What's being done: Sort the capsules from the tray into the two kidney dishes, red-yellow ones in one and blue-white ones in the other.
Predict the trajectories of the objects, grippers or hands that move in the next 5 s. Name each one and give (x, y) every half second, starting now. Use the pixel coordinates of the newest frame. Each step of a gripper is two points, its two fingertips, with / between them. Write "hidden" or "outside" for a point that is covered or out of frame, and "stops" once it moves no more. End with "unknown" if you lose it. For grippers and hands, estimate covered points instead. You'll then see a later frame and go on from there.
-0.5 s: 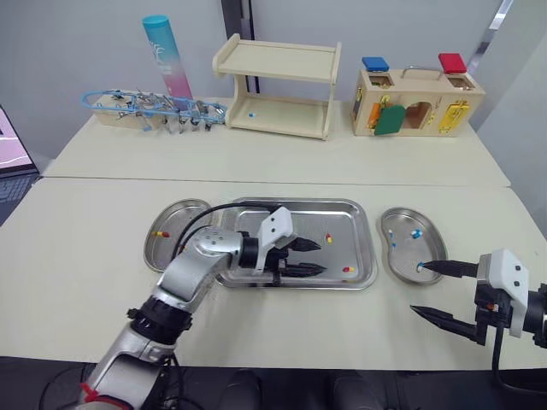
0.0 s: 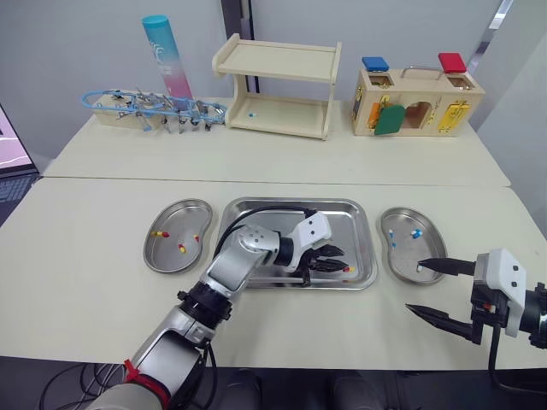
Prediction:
red-yellow capsule: (349, 269) (349, 269) (350, 269) (350, 270) hidden hidden (195, 231) (195, 231) (195, 231) (195, 231) hidden
left gripper: (344, 253)/(349, 266) (348, 258)/(352, 269) (351, 262)/(355, 273) (349, 255)/(350, 260) (300, 233)/(302, 238) (198, 225)/(201, 228) (159, 215)/(186, 229) (81, 214)/(123, 227) (10, 309)/(58, 312) (8, 308)/(56, 312) (105, 263)/(141, 278)
right gripper: (418, 263)/(405, 305) (414, 262)/(402, 304) (411, 261)/(398, 303) (406, 257)/(394, 300) (389, 248)/(380, 293) (357, 237)/(355, 286) (350, 236)/(350, 286) (402, 223)/(391, 262) (473, 253)/(460, 287) (480, 256)/(468, 290) (462, 252)/(449, 289)

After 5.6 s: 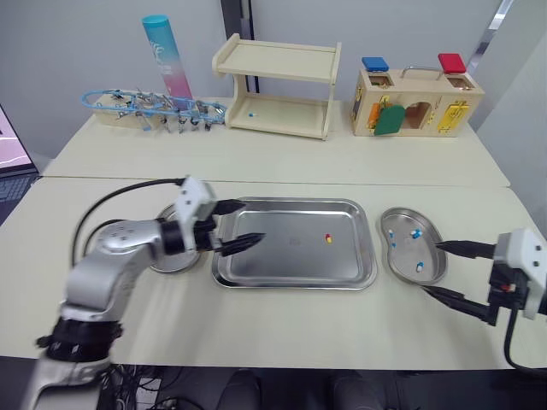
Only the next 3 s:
left gripper: (246, 204)/(265, 235) (314, 223)/(324, 244) (328, 229)/(337, 244) (333, 232)/(337, 241) (292, 229)/(299, 236) (240, 223)/(250, 230) (188, 218)/(202, 223)
right gripper: (435, 245)/(421, 286) (405, 242)/(389, 283) (398, 246)/(381, 287) (398, 244)/(379, 285) (375, 235)/(360, 277) (346, 225)/(338, 268) (318, 216)/(315, 259)

